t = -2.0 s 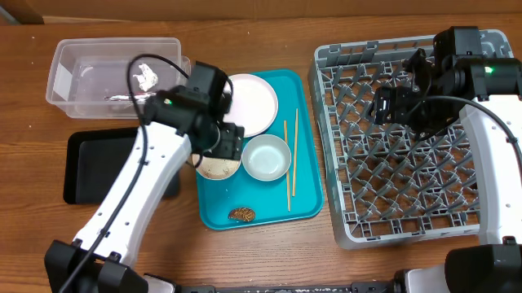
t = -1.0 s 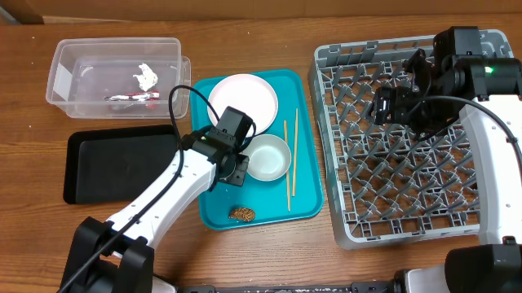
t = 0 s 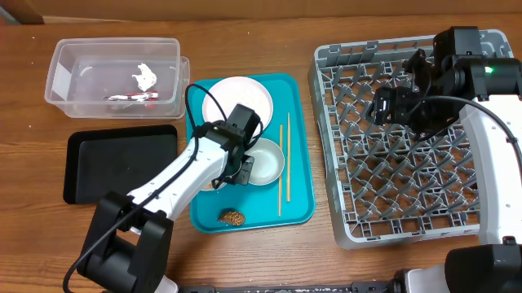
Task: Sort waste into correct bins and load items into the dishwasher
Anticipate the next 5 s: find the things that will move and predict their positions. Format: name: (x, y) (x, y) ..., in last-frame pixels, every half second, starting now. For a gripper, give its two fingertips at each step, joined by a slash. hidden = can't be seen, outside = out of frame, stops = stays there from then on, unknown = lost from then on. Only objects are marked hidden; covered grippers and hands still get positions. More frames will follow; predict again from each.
pink bowl: (208, 168) (193, 154) (168, 149) (144, 147) (128, 144) (127, 142) (127, 141) (127, 135) (126, 131) (134, 135) (183, 150)
rice: (208, 171) (193, 157) (167, 158) (141, 168) (124, 174) (125, 174) (125, 173) stops
robot's left gripper: (231, 175)/(231, 175) (224, 152)/(225, 153) (170, 138)/(170, 138) (141, 138)/(141, 138) (126, 134)/(126, 133) (126, 132)/(126, 132) (124, 129)/(124, 129) (123, 125)/(123, 125) (121, 123)/(121, 123) (126, 126)/(126, 125) (201, 137)/(201, 137)

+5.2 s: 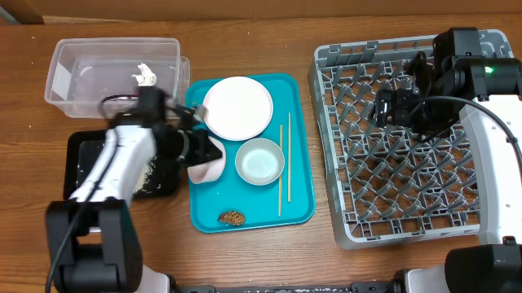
pale grey bowl: (259, 161) (265, 162) (267, 162) (267, 162) (267, 162) (267, 162) (276, 146) (300, 107) (323, 67) (361, 36) (414, 26)
robot's left gripper: (222, 156)/(222, 156) (226, 166)/(238, 168) (216, 160)/(239, 160) (157, 139)/(188, 129) (112, 152)/(152, 130) stops
robot's right gripper: (370, 120)/(411, 126) (370, 119)/(411, 126) (358, 106)/(397, 112) (292, 120)/(329, 115) (269, 156)/(299, 151) (283, 164)/(292, 163) (288, 161)/(292, 161) (289, 159)/(289, 159) (307, 110)/(307, 110) (407, 42)/(407, 42) (463, 26)/(464, 26)

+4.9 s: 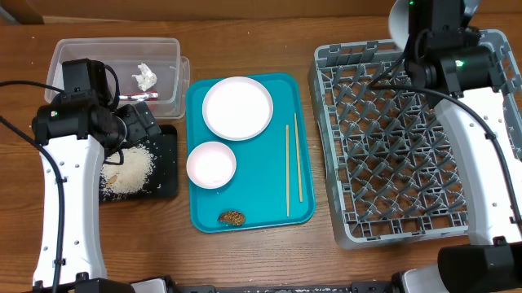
pale grey bowl: (407, 22) (443, 44) (479, 66) (507, 83) hidden hidden hidden hidden hidden hidden (448, 102)
robot's right gripper: (451, 35)/(452, 35) outside outside (514, 97)/(514, 98) (476, 103)/(500, 107) (462, 107)/(489, 111) (449, 106)/(477, 110) (448, 82)/(489, 91) (390, 97)/(431, 103) (369, 103)/(403, 108) (268, 139)/(300, 127)

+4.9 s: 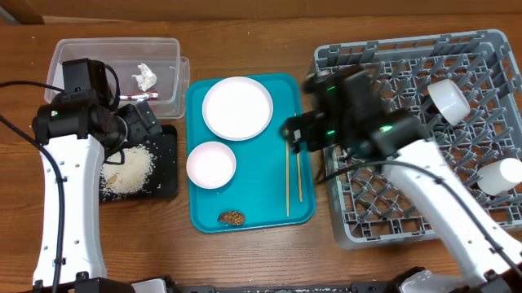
pink bowl: (211, 165) (211, 165) (224, 168) (236, 171) (281, 111) (406, 82) (466, 97) (471, 133) (476, 169) stops
robot's left gripper: (114, 149)/(153, 126) (83, 170)/(116, 137) stops
robot's right gripper: (283, 132)/(316, 120) (237, 159)/(267, 150) (234, 172)/(254, 168) (257, 172)/(257, 172) (306, 109)/(306, 109) (436, 77)/(436, 77) outside outside (520, 162)/(520, 163) (517, 175)/(520, 181) (515, 178)/outside

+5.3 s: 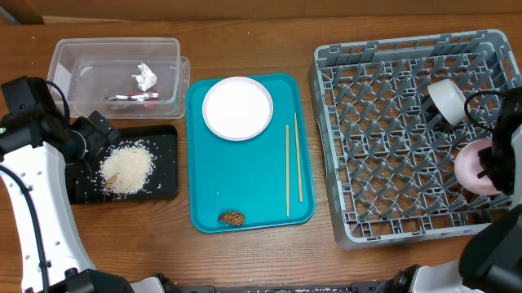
pink bowl: (479, 167) hidden hidden hidden hidden (468, 143) hidden hidden (415, 145) (417, 146) hidden
robot's left gripper: (82, 170)/(114, 137) (82, 171)/(114, 137) (82, 170)/(114, 137) (82, 170)/(114, 137) (82, 170)/(114, 137) (82, 170)/(114, 136) (82, 170)/(114, 136) (81, 169)/(114, 135) (81, 168)/(113, 135) (81, 168)/(113, 135) (91, 182)/(123, 149)
robot's right gripper: (509, 190)/(510, 192) outside outside (507, 149)/(508, 149) (508, 153)/(508, 153) (473, 149)/(473, 149) (448, 154)/(448, 154) (436, 167)/(450, 170) (400, 112)/(440, 131) (336, 100)/(372, 109) (279, 110)/(311, 108)

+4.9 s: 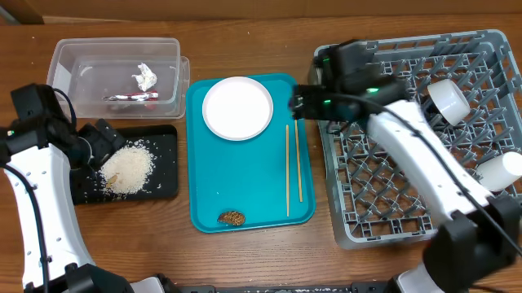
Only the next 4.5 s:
pale pink plate: (237, 108) (237, 108) (237, 108) (238, 110) (241, 121) (244, 132) (333, 83) (432, 29) (400, 67) (371, 81)
robot's right gripper: (286, 106)/(319, 106) (264, 51)/(300, 46) (257, 93)/(287, 90) (254, 113)/(280, 111) (265, 124)/(270, 123) (281, 127)/(281, 127) (348, 42)/(348, 42) (445, 38)/(445, 38) (418, 77)/(418, 77) (344, 91)/(367, 91)

